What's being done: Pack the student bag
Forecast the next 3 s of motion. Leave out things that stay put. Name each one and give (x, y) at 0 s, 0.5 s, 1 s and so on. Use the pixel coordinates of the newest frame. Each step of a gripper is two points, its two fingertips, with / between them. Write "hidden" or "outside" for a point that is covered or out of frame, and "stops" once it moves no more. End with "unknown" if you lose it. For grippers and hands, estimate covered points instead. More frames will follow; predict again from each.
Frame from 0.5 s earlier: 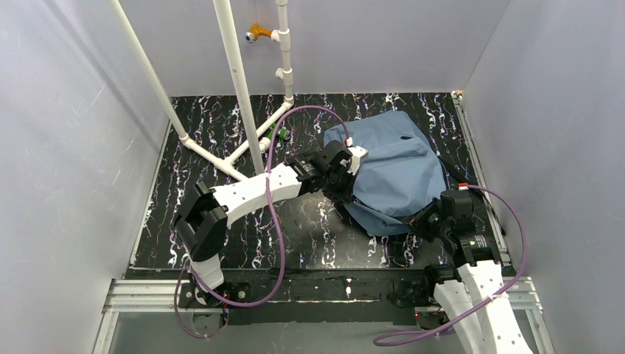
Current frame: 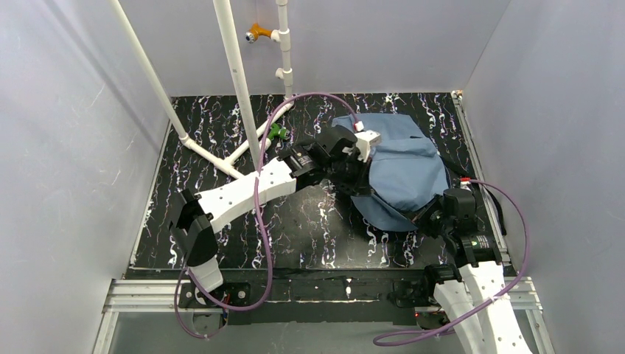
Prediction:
blue backpack: (394, 171) (390, 178) (386, 185) stops
left gripper: (371, 191)/(367, 194) (380, 205)/(376, 208) (386, 217)/(382, 220) (355, 197)/(351, 200) (343, 183)/(343, 194) (314, 178)/(323, 193) (204, 165)/(228, 197)
right gripper: (412, 220)/(415, 224) (412, 223)/(415, 226) (412, 225)/(415, 229) (410, 222)/(413, 226) (405, 210)/(420, 222) (422, 199)/(443, 207) (463, 189)/(484, 200)

